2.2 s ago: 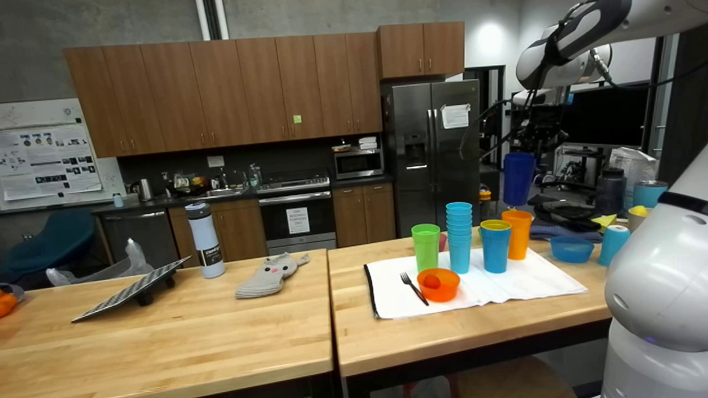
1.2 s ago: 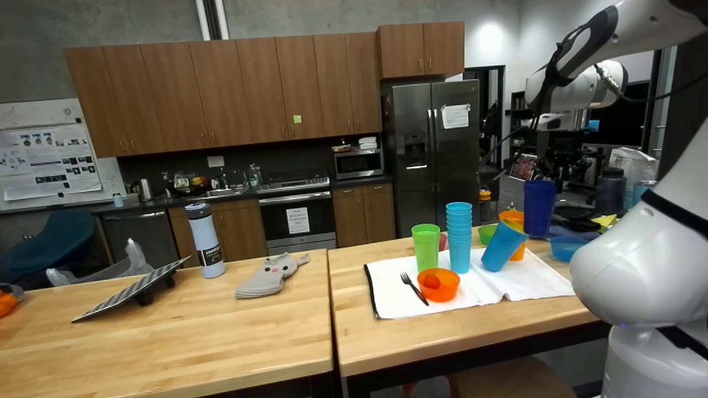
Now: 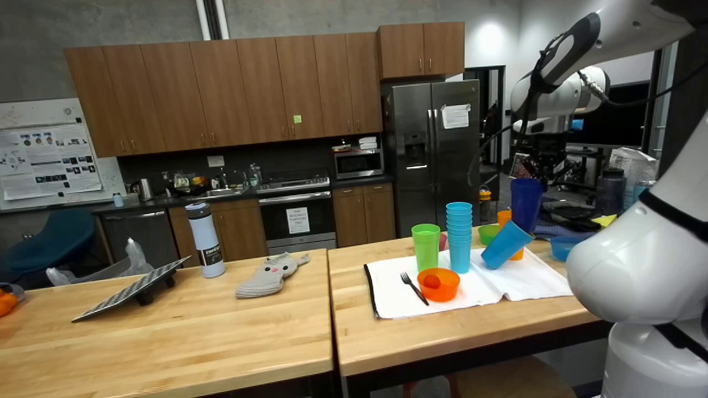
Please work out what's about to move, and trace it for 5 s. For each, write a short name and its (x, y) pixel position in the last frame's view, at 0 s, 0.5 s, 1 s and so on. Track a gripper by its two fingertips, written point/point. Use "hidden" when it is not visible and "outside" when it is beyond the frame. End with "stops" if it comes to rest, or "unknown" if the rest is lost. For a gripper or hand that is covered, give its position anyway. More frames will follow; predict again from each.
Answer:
dark blue cup: (525, 206) (509, 194) (502, 190) (498, 188) (489, 195) (480, 212) (478, 222) (485, 218) (493, 217) (502, 216) (504, 216)
teal tumbler with yellow inside: (507, 245) (500, 244) (515, 252) (534, 262) (537, 265) (538, 266) (539, 270) (541, 276) stops
gripper: (543, 193)/(545, 193) (523, 180)/(524, 180) (519, 178)/(521, 178) (515, 176)/(516, 176) (504, 181)/(506, 181) (497, 200)/(498, 200) (491, 211)/(492, 211) (505, 199)/(506, 199) (514, 190)/(515, 190) (517, 201)/(518, 201) (522, 201)/(523, 201)

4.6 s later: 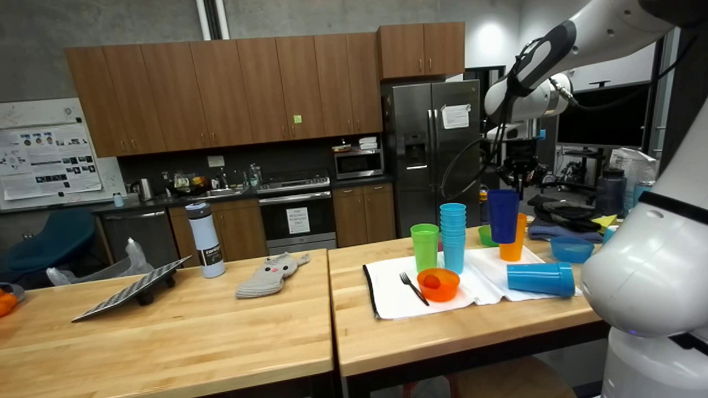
dark blue cup: (503, 216) (504, 216) (503, 223) (500, 224) (487, 220) (476, 220) (476, 229) (480, 240) stops
gripper: (519, 201)/(520, 201) (521, 202)/(522, 202) (519, 209)/(520, 209) (515, 212)/(516, 212) (501, 209)/(502, 209) (489, 210)/(490, 211) (489, 216)/(490, 216) (487, 219)/(496, 221) (487, 220)/(496, 221) (481, 213)/(502, 216) (484, 200)/(515, 203)

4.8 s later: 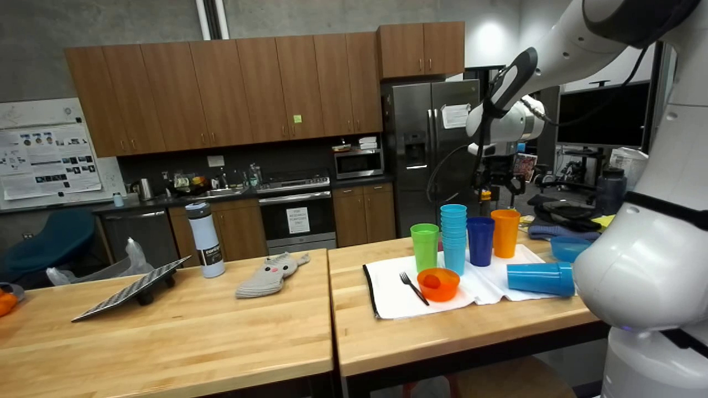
gripper: (481, 203)/(510, 207) (496, 195)/(528, 197) (488, 196)/(521, 198) (455, 202)/(485, 203) (464, 207)/(495, 208) (458, 206)/(488, 209) (453, 211)/(483, 214) (453, 219)/(483, 221) (454, 224)/(481, 225) (464, 228)/(473, 228) (468, 227)/(471, 227)

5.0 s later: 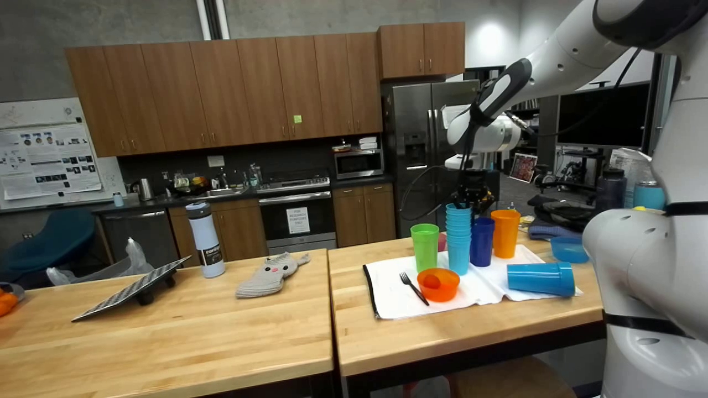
stack of light blue cups: (458, 239) (458, 235) (456, 231) (457, 227) (460, 220) (461, 217) (460, 216) (458, 213) (444, 199) (427, 186) (408, 183)
gripper: (468, 227)/(471, 227) (467, 222)/(470, 222) (465, 218)/(468, 218) (466, 215)/(469, 216) (470, 207)/(473, 207) (471, 204)/(474, 204) (470, 203)/(473, 203) (468, 201)/(471, 202) (453, 189)/(456, 189) (437, 176)/(439, 176) (416, 173)/(419, 173)

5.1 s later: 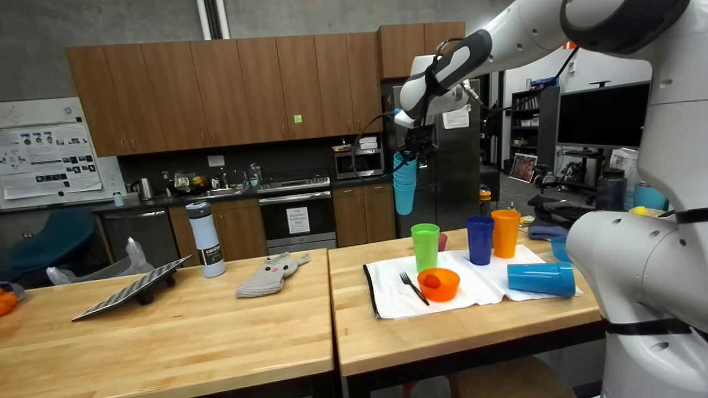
stack of light blue cups: (405, 182) (403, 191) (399, 196) (395, 201) (392, 210) (392, 218) (392, 227) (386, 235) (381, 239) stops
gripper: (414, 173)/(416, 173) (410, 180)/(413, 179) (406, 184)/(409, 183) (403, 187)/(406, 187) (399, 196)/(402, 196) (401, 204)/(404, 204) (400, 212)/(403, 212) (393, 223)/(396, 222) (386, 227)/(388, 226) (382, 226)/(385, 226) (378, 226)/(387, 224)

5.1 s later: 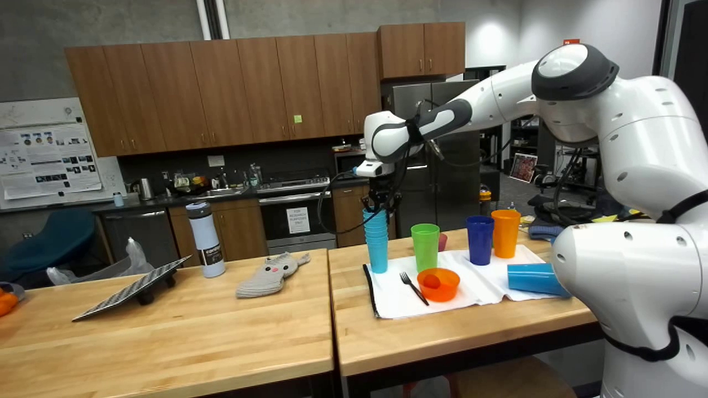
gripper: (378, 226)/(387, 224) (377, 222)/(393, 220) (374, 204)/(401, 201) (390, 192)/(417, 190) (453, 195)/(481, 196) (504, 212)/(534, 217) (501, 212)/(532, 216) (500, 216)/(531, 221) (511, 242)/(545, 249) (527, 251)/(563, 259) (538, 256)/(576, 262)

